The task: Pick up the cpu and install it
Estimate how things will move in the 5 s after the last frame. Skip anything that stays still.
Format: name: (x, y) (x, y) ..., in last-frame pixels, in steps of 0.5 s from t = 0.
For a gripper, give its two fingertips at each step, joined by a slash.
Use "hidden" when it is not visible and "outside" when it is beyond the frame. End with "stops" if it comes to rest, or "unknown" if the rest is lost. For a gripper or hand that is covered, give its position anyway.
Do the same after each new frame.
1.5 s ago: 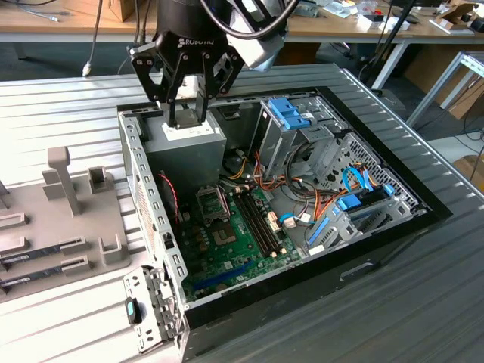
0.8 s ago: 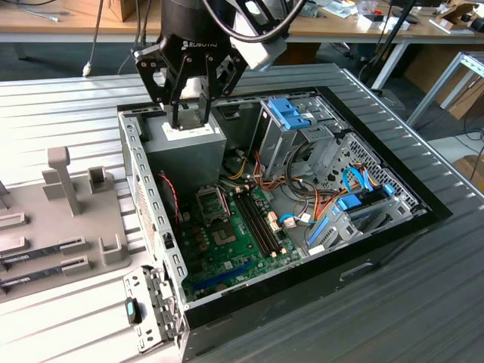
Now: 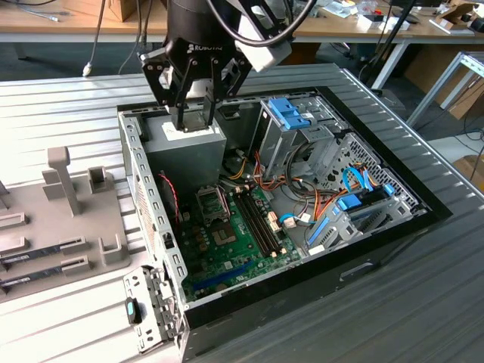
square silver CPU chip: (194, 122) (196, 123) (198, 124) (201, 125) (203, 126) (206, 127) (208, 128) (211, 129) (213, 130) (215, 131) (218, 131)
gripper: (206, 123)/(180, 127) (208, 124)/(183, 128) (211, 125)/(185, 128) (213, 126)/(188, 130) (215, 127)/(190, 131) (218, 128)/(193, 132) (221, 129)/(196, 133) (223, 130)/(198, 134) (225, 131)/(200, 135) (227, 132)/(203, 136) (229, 132)/(205, 136)

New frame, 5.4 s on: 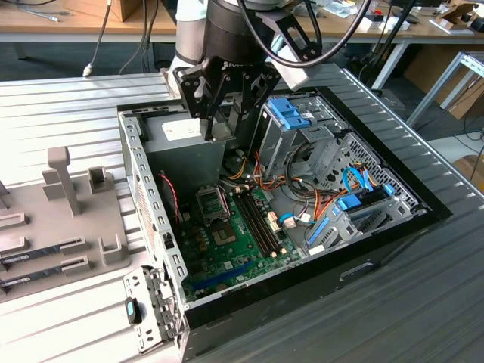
square silver CPU chip: (220, 132) (223, 133) (226, 134) (228, 137) (231, 139) (233, 141) (233, 143) stops
gripper: (232, 133)/(208, 137) (234, 133)/(210, 137) (236, 134)/(212, 138) (238, 135)/(214, 139) (243, 140)/(220, 145) (244, 142)/(220, 146) (244, 143)/(221, 147) stops

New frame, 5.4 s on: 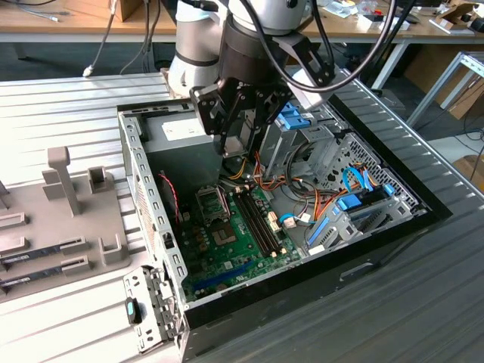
square silver CPU chip: (233, 147) (233, 148) (233, 149) (233, 151) (233, 152) (233, 153) (233, 154) (233, 155) stops
gripper: (244, 147)/(221, 151) (244, 148)/(221, 152) (244, 149)/(221, 154) (244, 150)/(221, 155) (243, 151)/(221, 156) (243, 152)/(221, 157) (243, 153)/(220, 158) (243, 155)/(220, 159) stops

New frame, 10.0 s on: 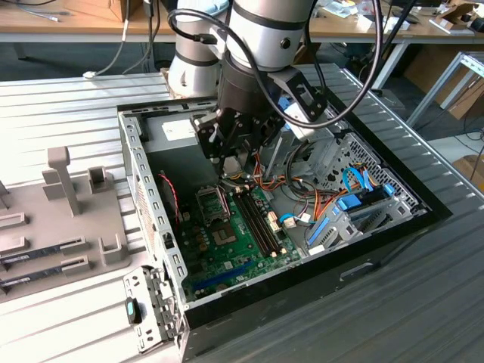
square silver CPU chip: (232, 166) (232, 167) (232, 169) (232, 171) (232, 172) (232, 173) (233, 175) (233, 176) (233, 178) stops
gripper: (242, 166)/(220, 171) (242, 168)/(220, 173) (242, 169)/(220, 174) (242, 171)/(220, 177) (242, 173)/(220, 178) (242, 174)/(221, 179) (243, 175)/(221, 181) (243, 177)/(221, 182) (243, 178)/(221, 183) stops

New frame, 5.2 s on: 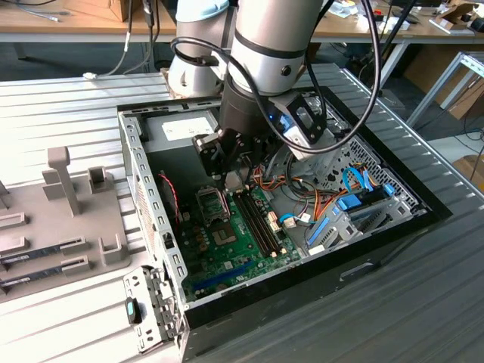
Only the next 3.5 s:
square silver CPU chip: (234, 181) (234, 183) (234, 185) (234, 187) (234, 188) (235, 190) stops
gripper: (243, 181)/(221, 187) (243, 183)/(222, 189) (243, 185)/(222, 190) (243, 187)/(222, 192) (243, 188)/(222, 194) (244, 190)/(222, 196) stops

